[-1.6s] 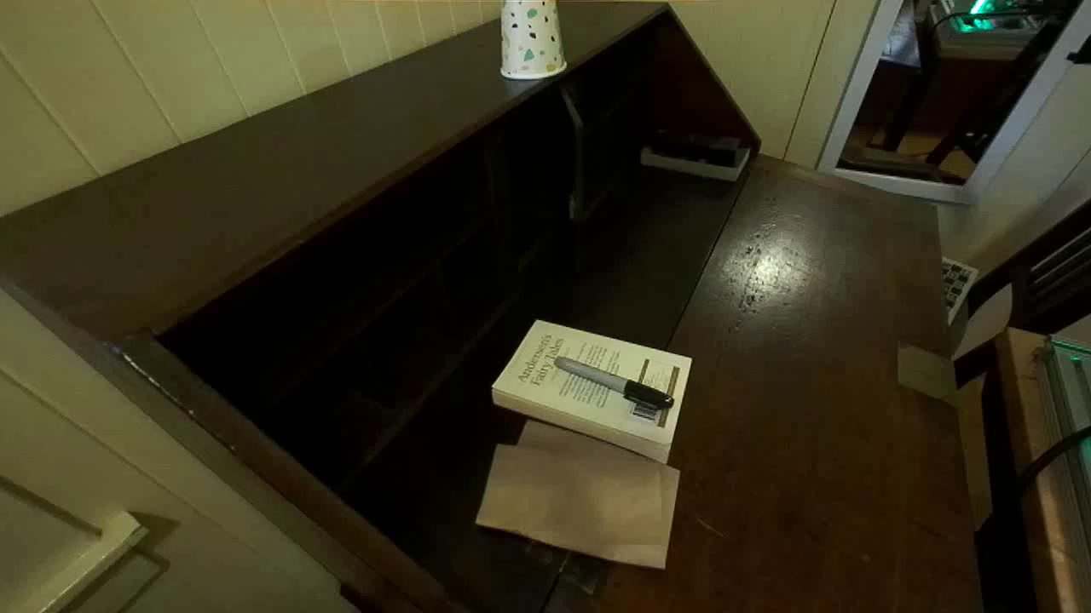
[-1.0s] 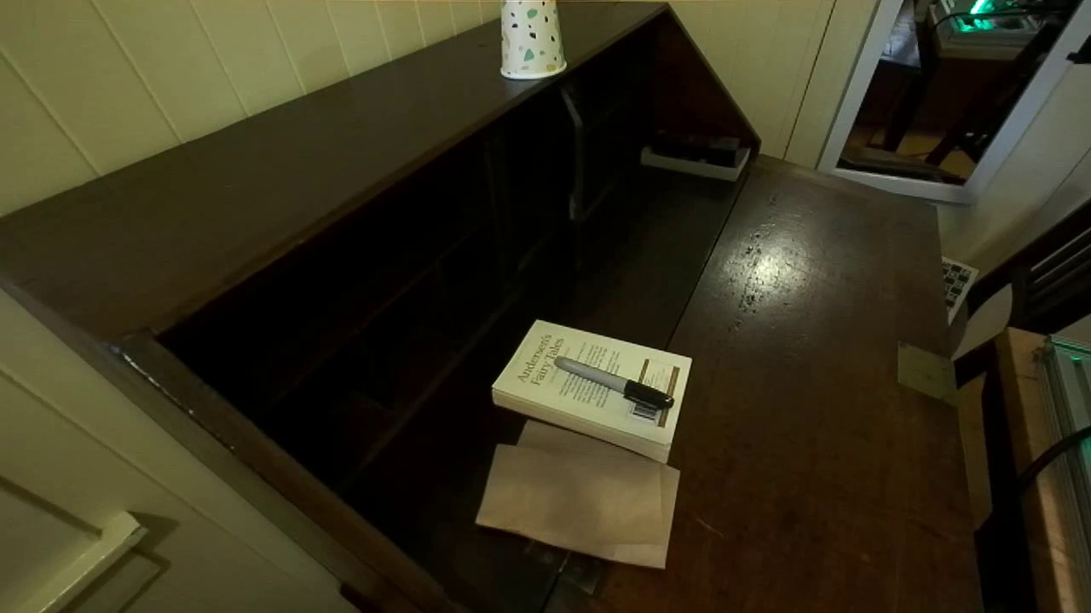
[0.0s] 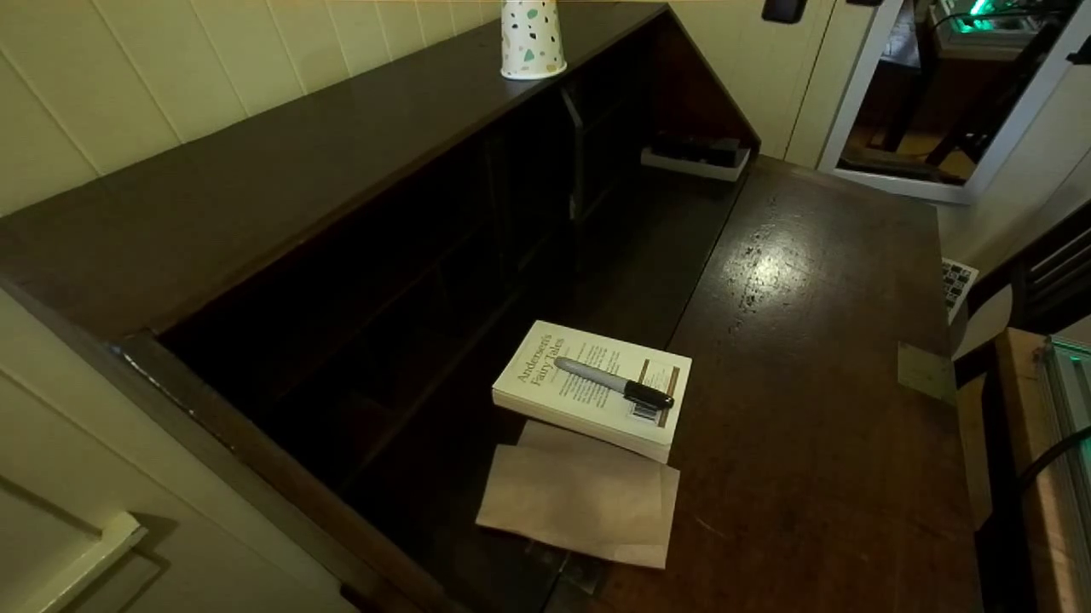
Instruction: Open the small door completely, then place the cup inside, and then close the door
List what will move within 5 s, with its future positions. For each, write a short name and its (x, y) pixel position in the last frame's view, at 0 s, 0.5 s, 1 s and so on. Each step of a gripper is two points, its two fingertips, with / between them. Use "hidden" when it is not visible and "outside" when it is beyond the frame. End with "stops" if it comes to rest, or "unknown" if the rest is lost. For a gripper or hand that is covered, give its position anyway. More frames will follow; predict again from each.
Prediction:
gripper: (861, 1)/(783, 16) (826, 29)/(745, 44) (804, 9)/(724, 23) outside (683, 27)/(613, 22) (666, 73)/(603, 75) (650, 95)/(592, 105) (628, 97)/(573, 111) (617, 101)/(563, 119) (624, 97)/(570, 117) (652, 97)/(599, 121)

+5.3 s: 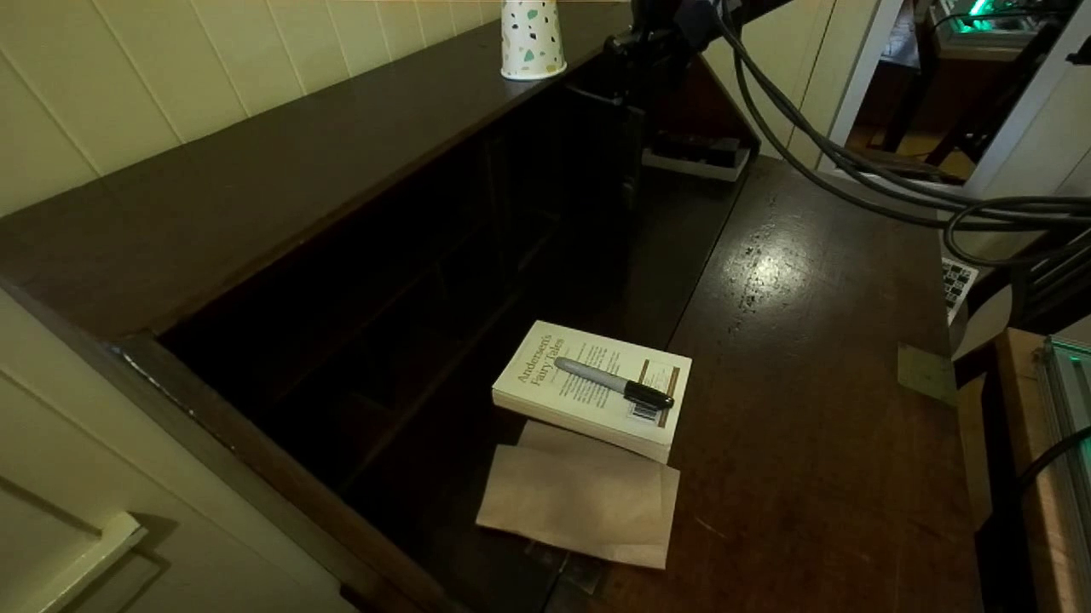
gripper: (671, 85)/(620, 112) (703, 53)/(653, 88) (716, 48)/(666, 85) (720, 39)/(669, 74) (715, 49)/(662, 77) (702, 73)/(649, 92) (708, 84)/(653, 99) (723, 91)/(667, 103) (734, 75)/(676, 84) outside/(682, 2) outside

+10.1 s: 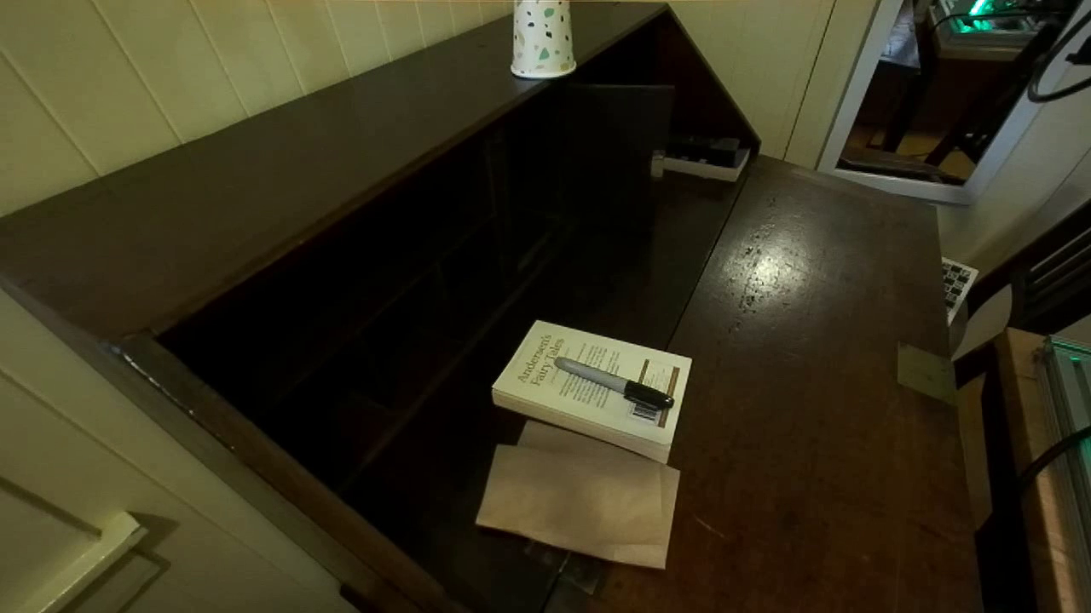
speckled white paper cup: (542, 27) (560, 19) (590, 16) (611, 54) (613, 106) (607, 131) (596, 156) (579, 167) (564, 176) (549, 185) (541, 195)
gripper: outside outside outside outside (645, 57)/(643, 57) (635, 84)/(633, 83) (623, 115)/(621, 115) (605, 128)/(604, 128) (585, 135)/(584, 134) (572, 148)/(570, 148) (563, 160)/(561, 159)

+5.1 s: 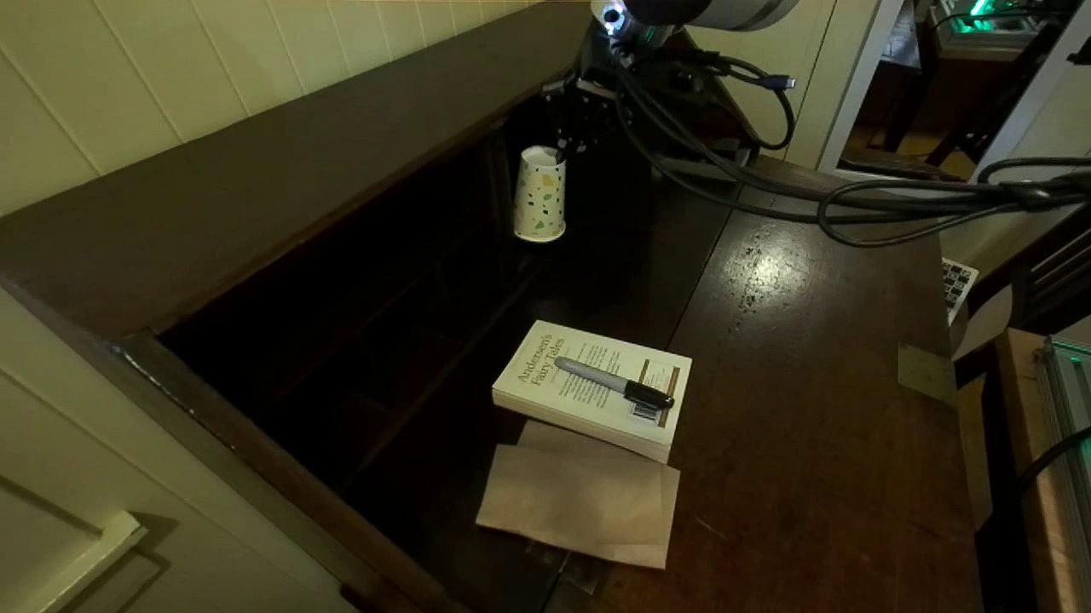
gripper: (562, 160)/(561, 160) (560, 166)/(558, 166) (558, 169)/(556, 169) (553, 175)/(551, 174) (551, 177)/(549, 176) (554, 178)/(552, 177) (566, 178)/(545, 171) (582, 177)/(534, 162) (585, 176)/(535, 157) (568, 155)/(545, 144) (566, 163)/(566, 163)

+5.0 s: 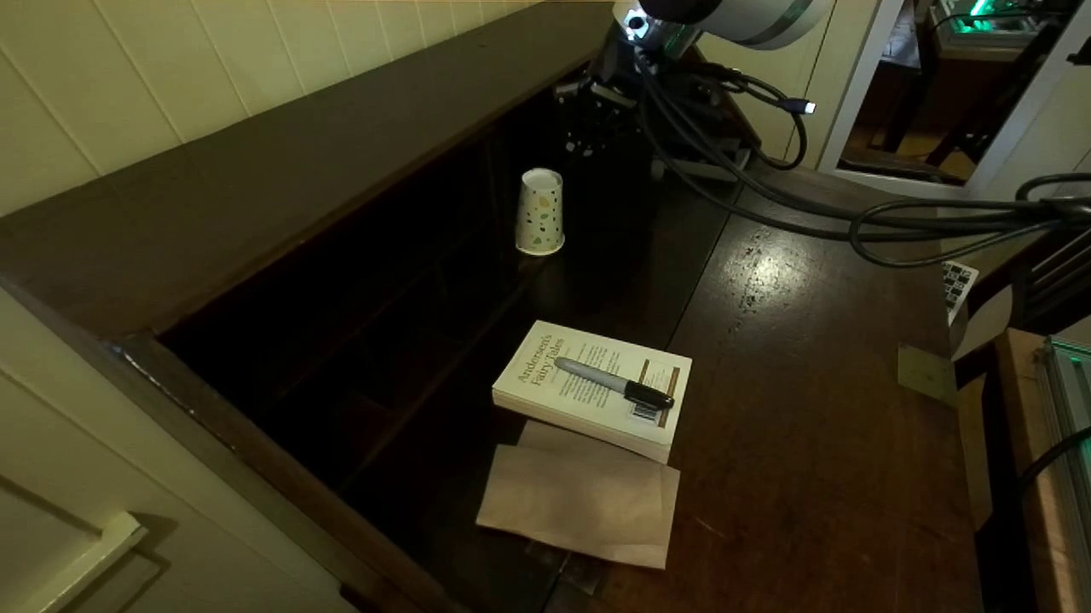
speckled white paper cup: (540, 213) (540, 213) (540, 213) (540, 213) (540, 213) (540, 213) (540, 213) (537, 213) (531, 211) (522, 206) (513, 204)
gripper: (566, 163)/(566, 163) (583, 177)/(582, 177) (584, 178)/(583, 178) (590, 186)/(590, 186) (574, 202)/(573, 202) (582, 213)/(582, 213) (567, 214)/(566, 214) (564, 211)/(564, 211) (550, 207)/(550, 207) (540, 210)/(540, 210) (528, 204)/(528, 204)

